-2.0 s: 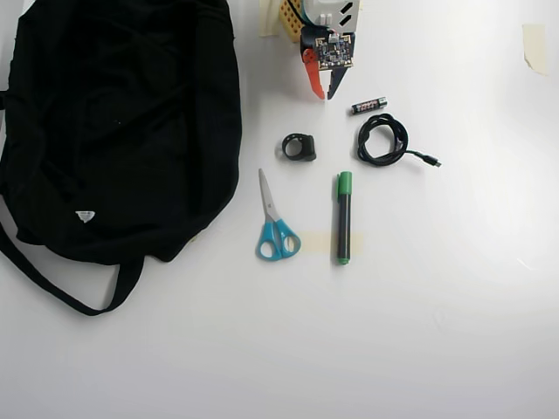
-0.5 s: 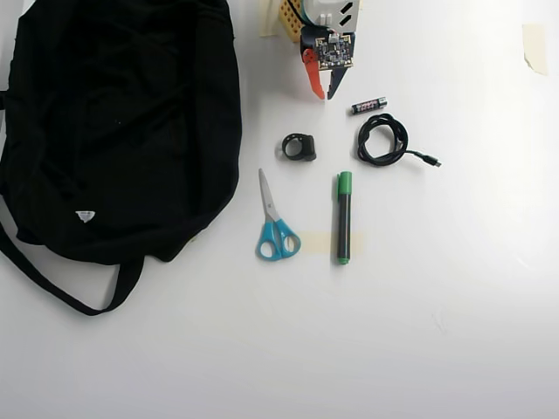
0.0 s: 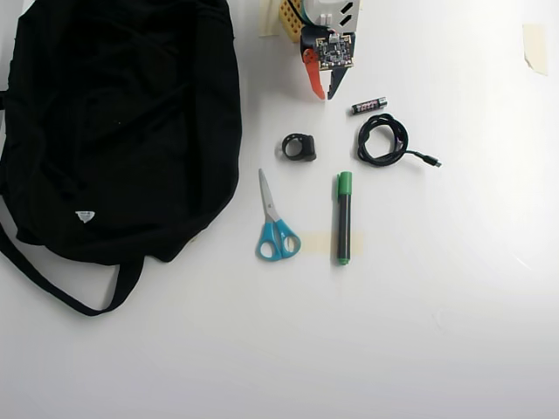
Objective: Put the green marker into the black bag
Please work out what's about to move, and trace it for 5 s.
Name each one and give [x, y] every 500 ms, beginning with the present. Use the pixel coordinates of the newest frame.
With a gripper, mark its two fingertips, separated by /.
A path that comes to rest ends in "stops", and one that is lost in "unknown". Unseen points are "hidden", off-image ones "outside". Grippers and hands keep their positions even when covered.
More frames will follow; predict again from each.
gripper: [329, 98]/[329, 98] [329, 98]/[329, 98] [331, 95]/[331, 96] [342, 99]/[342, 99] [358, 125]/[357, 125] [371, 179]/[371, 179] [380, 228]/[380, 228] [366, 257]/[366, 257] [359, 258]/[359, 258] [353, 240]/[353, 240] [350, 193]/[350, 193]

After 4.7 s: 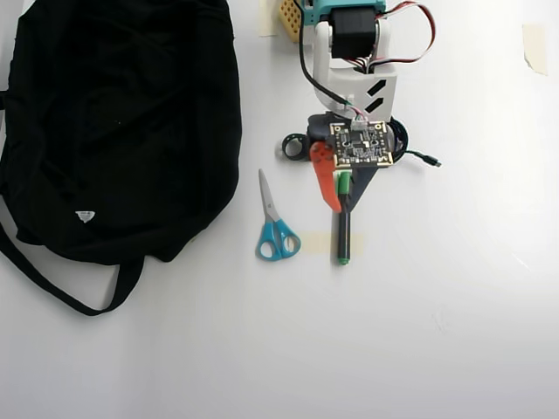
gripper: [347, 219]/[346, 219] [351, 179]/[351, 179] [356, 177]/[356, 177] [368, 165]/[368, 165] [381, 156]/[374, 163] [381, 166]/[363, 181] [386, 185]/[367, 201] [386, 202]/[365, 220] [380, 211]/[359, 229] [373, 213]/[351, 230] [369, 214]/[347, 230]

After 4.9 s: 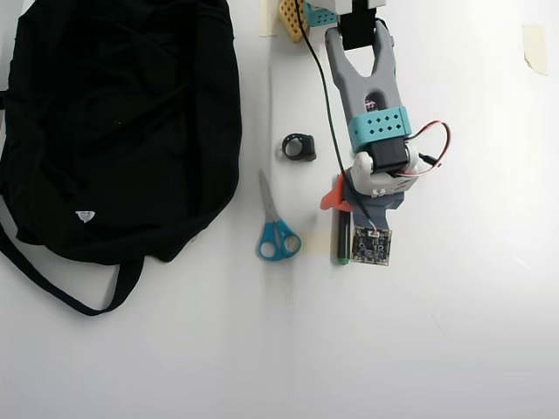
green marker: [344, 218] [344, 218] [344, 218] [344, 218] [344, 218] [346, 218] [355, 215] [355, 215] [355, 215] [358, 215] [365, 215]
gripper: [369, 214]/[348, 230] [367, 213]/[346, 228] [367, 212]/[346, 228] [365, 213]/[352, 223] [364, 207]/[352, 217] [364, 205]/[355, 212] [364, 204]/[362, 206] [364, 204]/[362, 206] [365, 205]/[362, 207] [366, 209]/[364, 211] [374, 205]/[371, 207]

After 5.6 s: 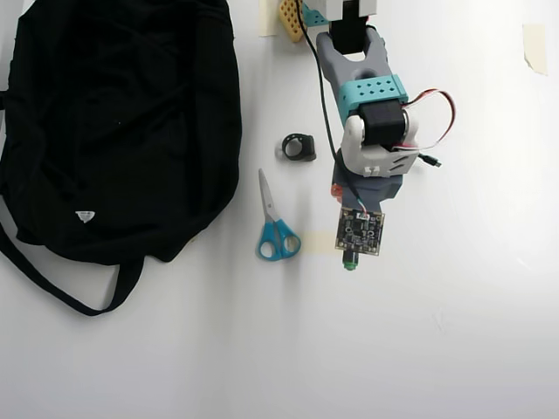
green marker: [357, 216] [337, 191] [316, 165] [275, 140] [216, 110] [171, 93] [138, 87] [132, 86] stops
gripper: [362, 206]/[359, 208] [356, 190]/[353, 191] [334, 161]/[331, 163] [293, 139]/[290, 140] [239, 121]/[235, 121] [150, 51]/[147, 49] [141, 73]/[126, 60] [216, 106]/[199, 101] [312, 141]/[311, 142] [340, 119]/[340, 119] [336, 87]/[336, 87]

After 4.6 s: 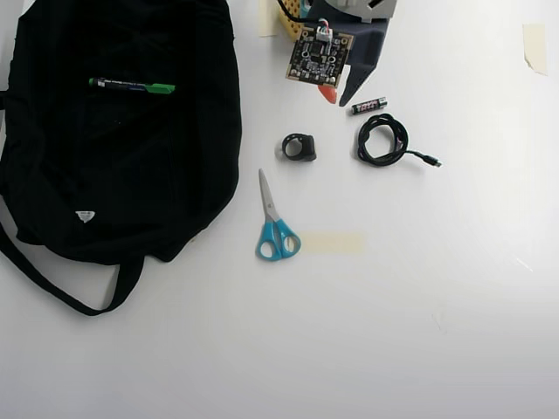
gripper: [340, 112]/[340, 112] [334, 83]/[334, 83] [331, 81]/[331, 81] [339, 101]/[339, 101] [334, 103]/[334, 103] [331, 103]/[331, 103] stops

